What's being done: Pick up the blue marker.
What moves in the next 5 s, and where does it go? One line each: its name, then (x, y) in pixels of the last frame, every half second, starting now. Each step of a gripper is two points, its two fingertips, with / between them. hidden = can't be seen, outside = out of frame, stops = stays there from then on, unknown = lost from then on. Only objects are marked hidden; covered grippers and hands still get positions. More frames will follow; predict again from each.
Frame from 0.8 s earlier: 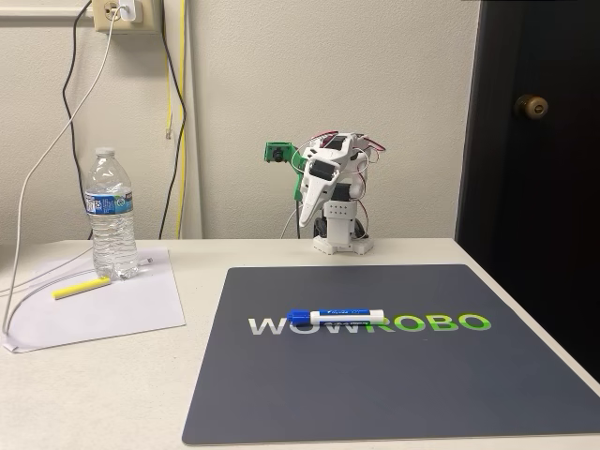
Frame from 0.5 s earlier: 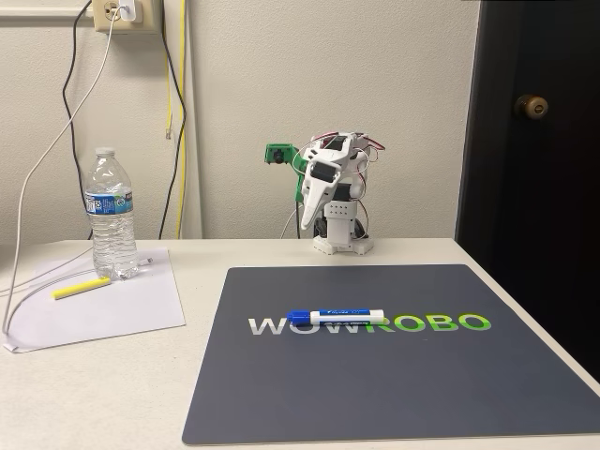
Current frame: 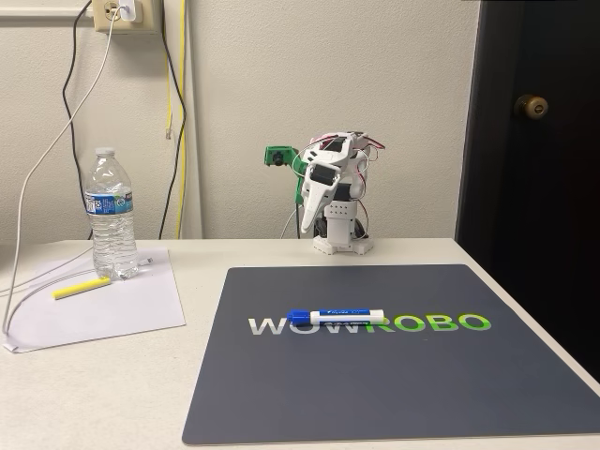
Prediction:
blue marker: (336, 317) (336, 317) (336, 317) (336, 317) (336, 317) (336, 317) (336, 317) (335, 315) (337, 310) (347, 300) (353, 307)
white robot gripper: (305, 232)/(304, 230) (306, 227)/(305, 225) (312, 236)/(311, 234) (328, 262)/(326, 260) (340, 288)/(331, 282) (340, 311)/(329, 299) (339, 322)/(331, 309) (339, 323)/(332, 312) (339, 322)/(334, 313) (339, 319)/(335, 314) (344, 321)/(337, 313)

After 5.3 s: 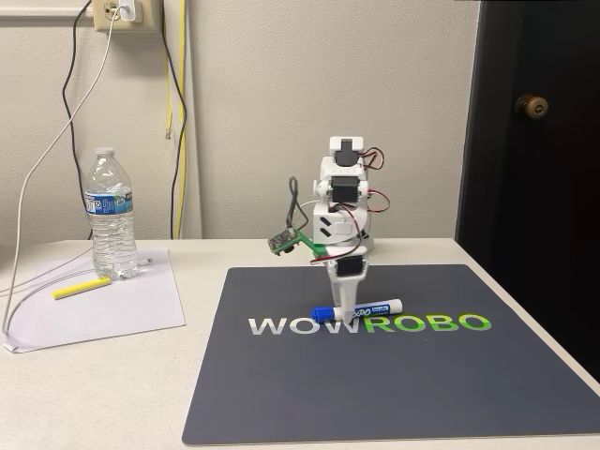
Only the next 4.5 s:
blue marker: (357, 310) (358, 313) (357, 310) (357, 310) (356, 280) (355, 230) (353, 190) (348, 175) (343, 177) (341, 179)
white robot gripper: (347, 323)/(338, 312) (363, 323)/(353, 308) (364, 320)/(357, 311) (363, 320)/(358, 312) (362, 289)/(357, 282) (360, 237)/(356, 232) (357, 193)/(354, 193) (351, 173)/(349, 179) (346, 174)/(344, 181) (343, 176)/(342, 183)

